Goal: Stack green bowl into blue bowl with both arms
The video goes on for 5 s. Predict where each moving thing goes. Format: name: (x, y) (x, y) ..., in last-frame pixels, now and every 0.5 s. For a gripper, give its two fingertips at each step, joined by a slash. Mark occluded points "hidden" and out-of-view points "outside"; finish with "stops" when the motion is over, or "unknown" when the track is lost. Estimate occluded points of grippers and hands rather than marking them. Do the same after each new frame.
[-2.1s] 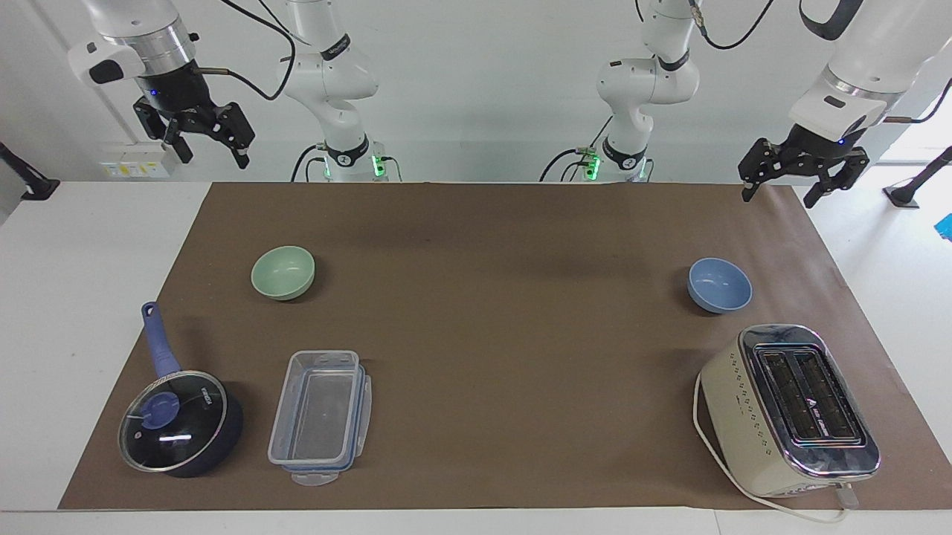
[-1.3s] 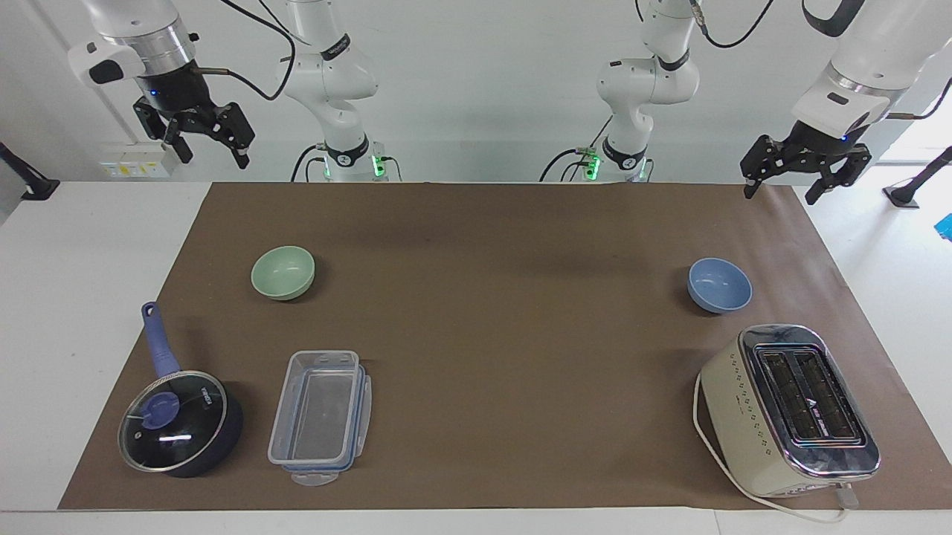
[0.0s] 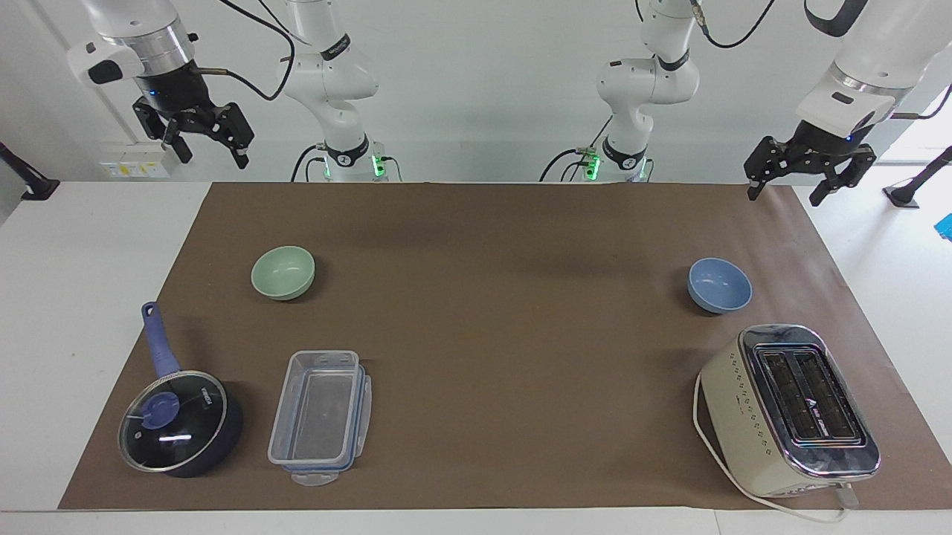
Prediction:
robot's left gripper: (756, 196)/(813, 201) (756, 196)/(814, 201) (756, 196)/(814, 201) (755, 197)/(813, 202) (768, 204)/(823, 208) (785, 234)/(835, 237) (785, 249)/(830, 251) (773, 252)/(813, 257) (763, 259)/(797, 265) (746, 279)/(773, 282) (731, 287)/(753, 290)

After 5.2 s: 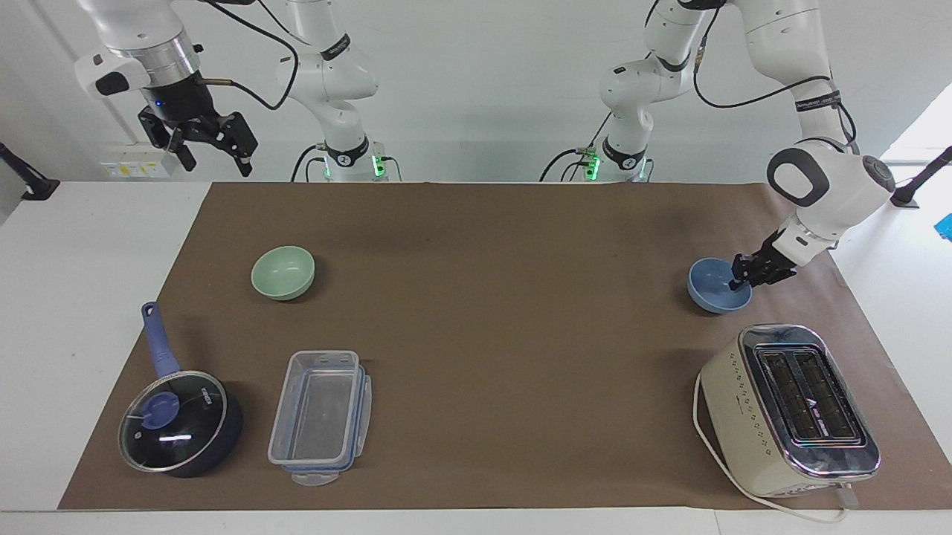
green bowl: (283, 273) (283, 273) (283, 273) (283, 273) (283, 273) (283, 273) (283, 273) (283, 269) (306, 261) (370, 253) (455, 250)
blue bowl: (720, 285) (712, 279) (653, 269) (576, 269) (522, 273) stops
robot's left gripper: (733, 289)/(747, 291) (735, 286)/(737, 286) (688, 277)/(689, 277) (585, 279)/(587, 279) (542, 277)/(544, 277) (535, 278)/(551, 280) (547, 275)/(587, 278) (650, 231)/(699, 238) (722, 196)/(777, 202) (734, 205)/(790, 211) (739, 204)/(795, 208)
robot's right gripper: (194, 168)/(246, 173) (178, 170)/(231, 174) (165, 181)/(218, 185) (184, 222)/(233, 223) (213, 268)/(257, 266) (232, 279)/(272, 277) (243, 283)/(275, 282) (257, 283)/(259, 283) (269, 265)/(271, 265) (334, 260)/(336, 260) (425, 254)/(428, 254)

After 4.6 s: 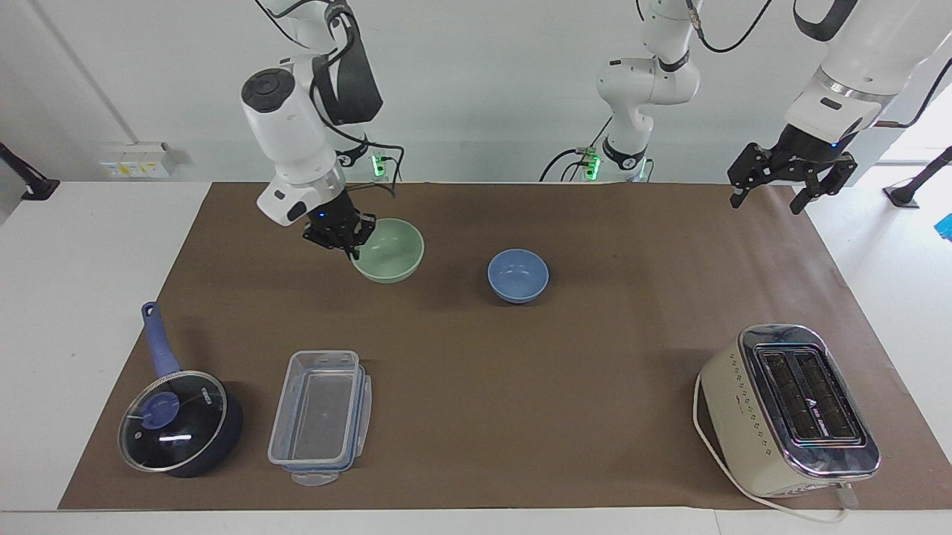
green bowl: (387, 251) (472, 250) (509, 257) (525, 266) (522, 269) stops
robot's right gripper: (354, 257)/(356, 257) (438, 255)/(440, 254) (479, 261)/(481, 261) (495, 270)/(497, 270) (492, 273)/(493, 272) (490, 272)/(491, 272) (483, 272)/(499, 272) (451, 269)/(494, 269) (367, 252)/(414, 256) (330, 215)/(379, 220) (279, 178)/(329, 186)

